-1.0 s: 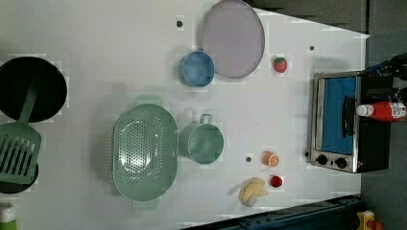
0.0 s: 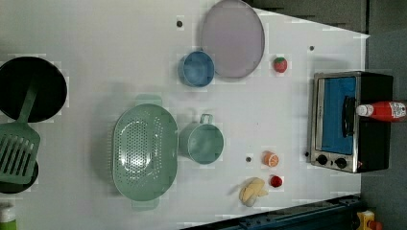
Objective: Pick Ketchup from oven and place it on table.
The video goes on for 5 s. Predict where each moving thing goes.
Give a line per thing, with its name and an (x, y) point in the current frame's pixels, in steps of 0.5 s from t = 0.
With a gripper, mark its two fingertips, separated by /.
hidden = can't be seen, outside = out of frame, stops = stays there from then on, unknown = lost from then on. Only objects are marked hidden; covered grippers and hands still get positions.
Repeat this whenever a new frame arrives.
red ketchup bottle: (385, 111) (385, 111) (385, 111) (385, 111) (385, 111) (388, 111) (396, 111) hidden (390, 93) (332, 108) (282, 117)
black robot gripper: outside outside outside (392, 98)/(392, 125) (388, 100)/(390, 124) (391, 103)/(394, 125) (399, 102)/(402, 124) outside outside outside (278, 106)/(287, 124)

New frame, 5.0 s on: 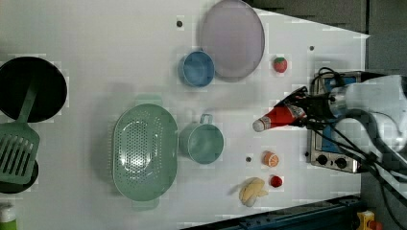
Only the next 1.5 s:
red ketchup bottle: (280, 117) (258, 122) stops
black robot gripper: (277, 105)/(285, 123) (263, 109)/(276, 130) (296, 90)/(311, 116) outside

